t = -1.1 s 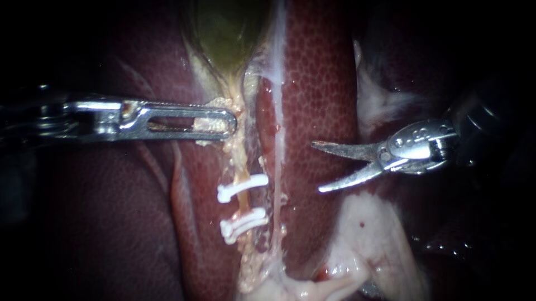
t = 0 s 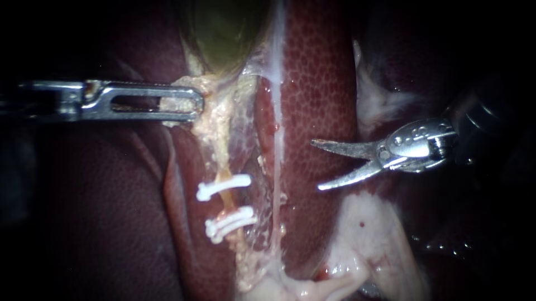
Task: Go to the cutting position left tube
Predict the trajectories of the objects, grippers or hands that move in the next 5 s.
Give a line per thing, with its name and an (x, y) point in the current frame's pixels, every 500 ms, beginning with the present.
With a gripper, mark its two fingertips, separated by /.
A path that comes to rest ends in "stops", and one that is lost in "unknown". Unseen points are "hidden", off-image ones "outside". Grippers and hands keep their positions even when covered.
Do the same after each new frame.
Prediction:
yellowish duct with white clips: (224, 169) (204, 165) (204, 165) (205, 166) stops
left gripper: (204, 100)/(201, 106) (178, 92)/(175, 98) (178, 93)/(176, 99) (180, 93)/(178, 99) (183, 94)/(180, 100) (184, 96)/(182, 102) (185, 97)/(182, 103) (186, 97)/(184, 103) stops
right gripper: (311, 142)/(318, 188) (310, 142)/(317, 188) (303, 147)/(310, 193) (270, 163)/(271, 206) (234, 176)/(236, 217) (215, 185)/(215, 224) (210, 192)/(210, 232) (203, 195)/(203, 234) (188, 195)/(188, 233) (176, 193)/(176, 231) (173, 190)/(174, 227)

